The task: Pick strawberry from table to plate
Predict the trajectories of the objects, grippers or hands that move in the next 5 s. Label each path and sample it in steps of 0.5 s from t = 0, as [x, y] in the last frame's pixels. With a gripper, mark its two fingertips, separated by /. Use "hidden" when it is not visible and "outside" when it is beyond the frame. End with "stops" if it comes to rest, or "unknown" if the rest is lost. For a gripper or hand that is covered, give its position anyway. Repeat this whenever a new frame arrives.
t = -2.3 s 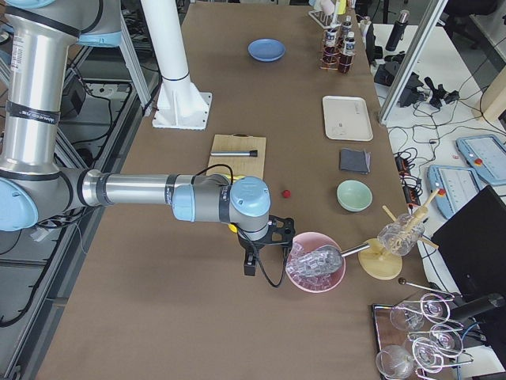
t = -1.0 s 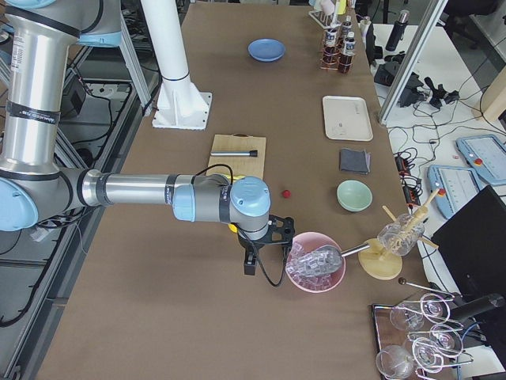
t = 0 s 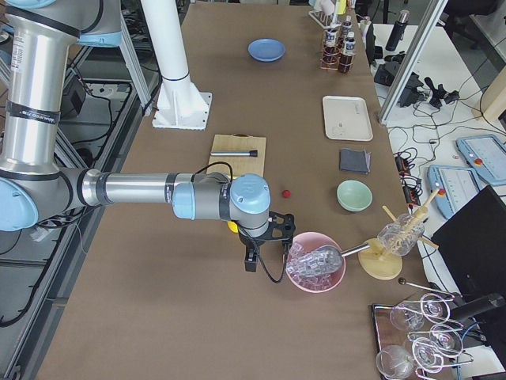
blue plate: [266, 50] [266, 50] [266, 50] [266, 50] [266, 50] [266, 50] [266, 51] [266, 52] [266, 54] [267, 71] [269, 93]
robot's left gripper: outside/[278, 1] outside [293, 0]/[286, 7] [291, 21]/[284, 26] [284, 33]/[278, 37] [279, 40]/[272, 43] [274, 43]/[268, 46] [271, 46]/[268, 47] [270, 48]/[270, 48] [278, 61]/[277, 61] [277, 88]/[276, 88]
robot's right gripper: [257, 238]/[253, 266] [257, 237]/[253, 265] [262, 232]/[262, 260] [265, 227]/[267, 255] [264, 227]/[266, 254] [264, 227]/[266, 254] [263, 227]/[266, 254] [263, 227]/[266, 253] [264, 226]/[267, 253] stops

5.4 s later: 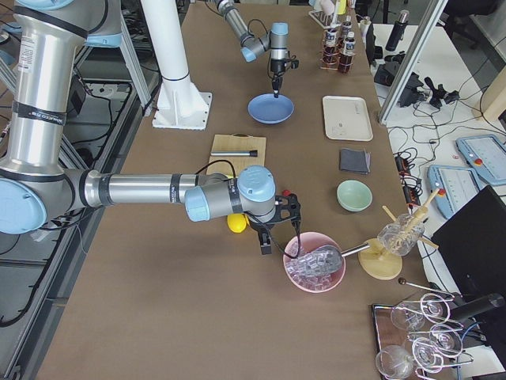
robot's left gripper: [275, 100]/[275, 100] [280, 99]/[280, 99] [282, 98]/[280, 99] [291, 77]/[286, 80] [301, 44]/[295, 47] [306, 13]/[298, 17] outside/[294, 3] outside/[286, 1] stops
robot's right gripper: [263, 222]/[267, 248] [263, 222]/[266, 248] [263, 222]/[266, 248] [280, 203]/[281, 227] [292, 178]/[293, 198] [293, 168]/[293, 187] [294, 171]/[294, 189] [296, 179]/[296, 197] [291, 181]/[290, 198] [288, 184]/[287, 199] [286, 188]/[285, 199]

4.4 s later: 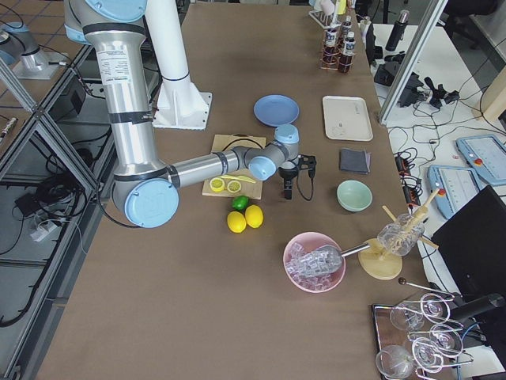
small red strawberry: hidden hidden hidden [284, 173] [282, 143] [280, 114] [277, 111] [275, 111] [275, 111] [275, 111] hidden
robot's right gripper: [288, 183]/[288, 199] [286, 186]/[286, 200] [286, 190]/[285, 196] [292, 169]/[291, 175] [291, 134]/[289, 139] [281, 113]/[278, 117] [276, 110]/[274, 114] [275, 110]/[272, 114] [280, 105]/[273, 115] [287, 109]/[280, 120] [292, 137]/[291, 151]

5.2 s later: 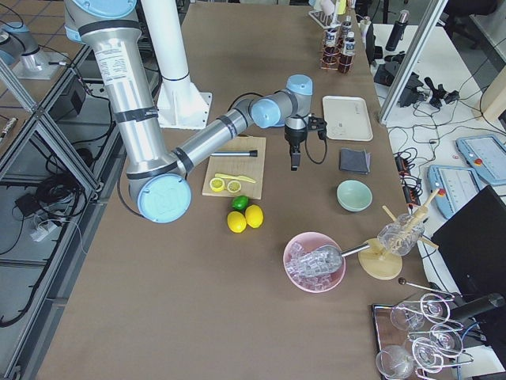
robot's right gripper: [292, 154]/[293, 169] [279, 214]/[287, 237] [268, 252]/[275, 279] [259, 261]/[264, 290] [262, 259]/[264, 288] [261, 259]/[263, 289] stops

